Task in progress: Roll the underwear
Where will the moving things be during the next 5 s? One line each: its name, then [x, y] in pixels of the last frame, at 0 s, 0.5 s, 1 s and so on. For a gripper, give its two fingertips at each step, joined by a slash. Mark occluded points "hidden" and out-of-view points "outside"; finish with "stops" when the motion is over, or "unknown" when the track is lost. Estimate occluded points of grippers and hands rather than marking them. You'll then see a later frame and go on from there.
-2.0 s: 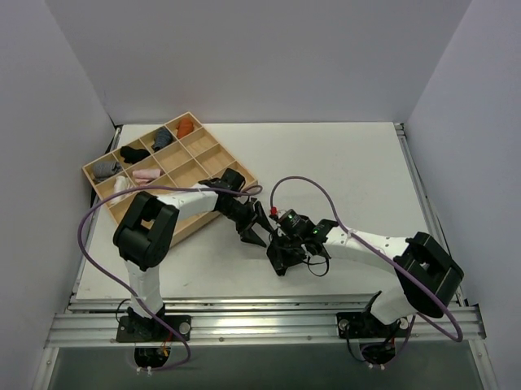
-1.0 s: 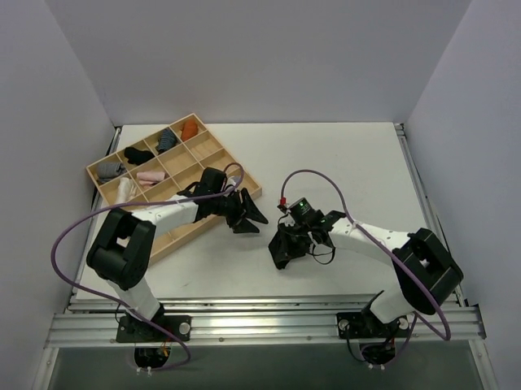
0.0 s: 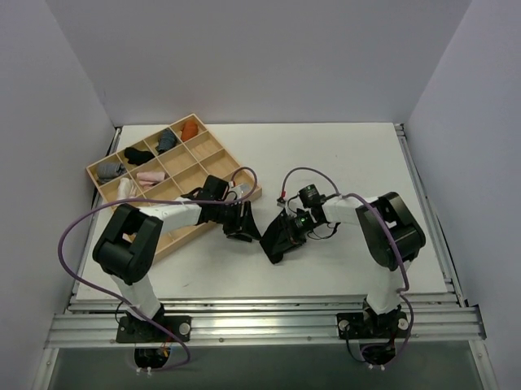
robot's left gripper: [252, 239]/[261, 237] [257, 238]/[264, 237] [264, 239]/[271, 239] [265, 241]/[271, 241] [266, 241]/[272, 240] [267, 241]/[273, 241] [266, 241]/[273, 241] [266, 242]/[272, 242] [267, 245]/[267, 245] stops
robot's right gripper: [273, 253]/[275, 253] [272, 254]/[274, 255] [273, 255]/[275, 255] [272, 255]/[274, 255] [272, 255]/[274, 255] [271, 255]/[273, 256] [270, 256]/[272, 257] [270, 258]/[272, 258] [269, 256]/[271, 257] [270, 246]/[274, 247] [275, 235]/[279, 235]

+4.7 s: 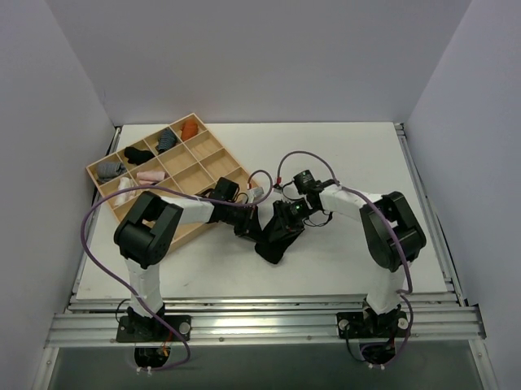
robot's left gripper: [265, 242]/[265, 242] [264, 241]/[264, 241] [265, 241]/[265, 241] [265, 241]/[265, 241] [265, 241]/[265, 241] [265, 241]/[265, 241] [265, 240]/[265, 240] [264, 238]/[265, 238] [254, 228]/[261, 225] [246, 213]/[253, 210] [239, 220]/[246, 218]
robot's right gripper: [270, 240]/[275, 240] [275, 225]/[281, 224] [263, 243]/[275, 236] [260, 256]/[271, 245] [263, 260]/[272, 248] [267, 261]/[274, 249] [270, 255]/[275, 244] [271, 251]/[274, 246] [263, 251]/[267, 247] [258, 255]/[263, 253] [261, 250]/[264, 250]

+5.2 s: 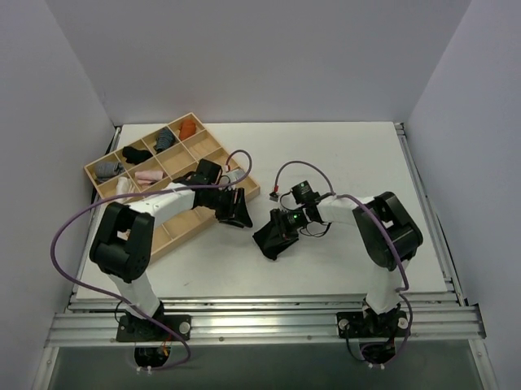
robot's left gripper: [244, 226]/[252, 225] [253, 238]/[261, 239] [258, 235]/[267, 236] [265, 236]/[266, 236] [266, 233]/[267, 233] [244, 223]/[254, 220] [246, 227]/[261, 221] [250, 234]/[264, 228] [254, 235]/[261, 232] [253, 240]/[265, 236] [261, 241]/[264, 240]

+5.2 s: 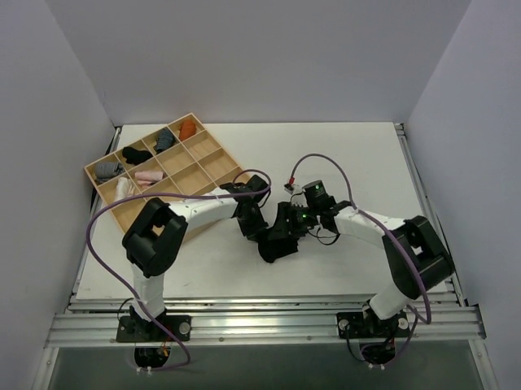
black underwear: [277, 244] [277, 244] [279, 243] [279, 242] [278, 243] [273, 245] [266, 246] [260, 245] stops
robot's left gripper: [261, 242]/[264, 240] [262, 242]/[265, 241] [263, 243]/[266, 242] [263, 244]/[266, 242] [263, 244]/[266, 242] [261, 245]/[265, 243] [244, 248]/[258, 240] [240, 247]/[256, 239] [237, 245]/[251, 239] [236, 247]/[251, 241] [240, 246]/[249, 243]
robot's right gripper: [269, 237]/[278, 237] [269, 241]/[285, 235] [263, 255]/[281, 246] [258, 254]/[275, 244] [261, 256]/[275, 246] [265, 255]/[273, 250] [254, 253]/[261, 251] [245, 253]/[251, 252] stops

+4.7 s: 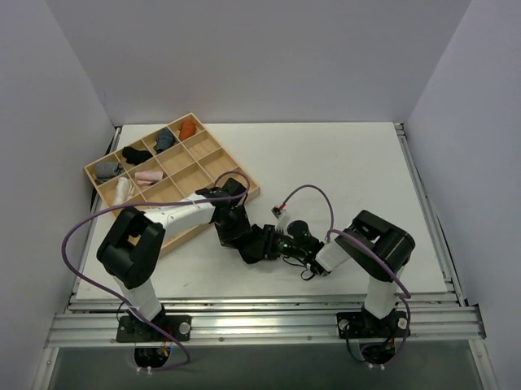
black underwear: [257, 245] [258, 245] [263, 245] [261, 247] [260, 248] [262, 249] [263, 252] [261, 255] [258, 255] [255, 256] [254, 257]
robot's left gripper: [237, 246]/[250, 241] [241, 247]/[249, 243] [246, 247]/[255, 244] [248, 248]/[256, 245] [247, 248]/[255, 245] [249, 250]/[257, 248] [250, 250]/[258, 248] [245, 252]/[260, 247] [238, 249]/[254, 244] [233, 250]/[249, 246] [238, 250]/[246, 248]
robot's right gripper: [245, 253]/[249, 253] [244, 250]/[252, 250] [258, 252]/[273, 249] [249, 256]/[267, 247] [248, 257]/[264, 248] [255, 268]/[271, 257] [257, 262]/[262, 259] [257, 263]/[262, 261] [247, 264]/[252, 263] [244, 267]/[248, 266] [241, 267]/[249, 266]

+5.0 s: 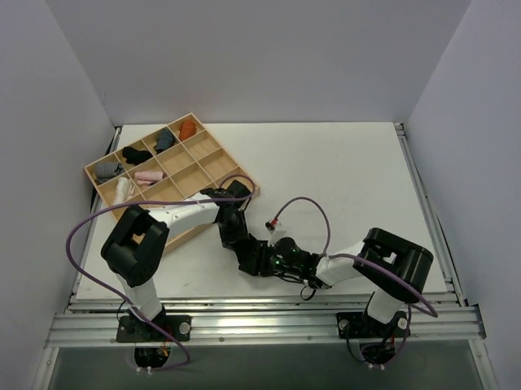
black underwear: [254, 257] [255, 258] [254, 257] [253, 256] [252, 258] [250, 260] [249, 264] stops
robot's left gripper: [238, 250]/[246, 248] [240, 250]/[248, 249] [241, 251]/[249, 249] [241, 251]/[249, 249] [240, 251]/[251, 248] [235, 246]/[251, 241] [229, 250]/[245, 245] [230, 254]/[245, 249] [237, 259]/[244, 257] [240, 261]/[247, 259] [241, 261]/[248, 260]
robot's right gripper: [241, 267]/[248, 266] [250, 266]/[266, 261] [246, 268]/[263, 259] [245, 266]/[260, 255] [250, 264]/[256, 261] [243, 268]/[249, 266] [241, 272]/[246, 271] [237, 273]/[243, 272] [237, 273]/[242, 273] [240, 276]/[252, 274] [260, 269]/[274, 267]

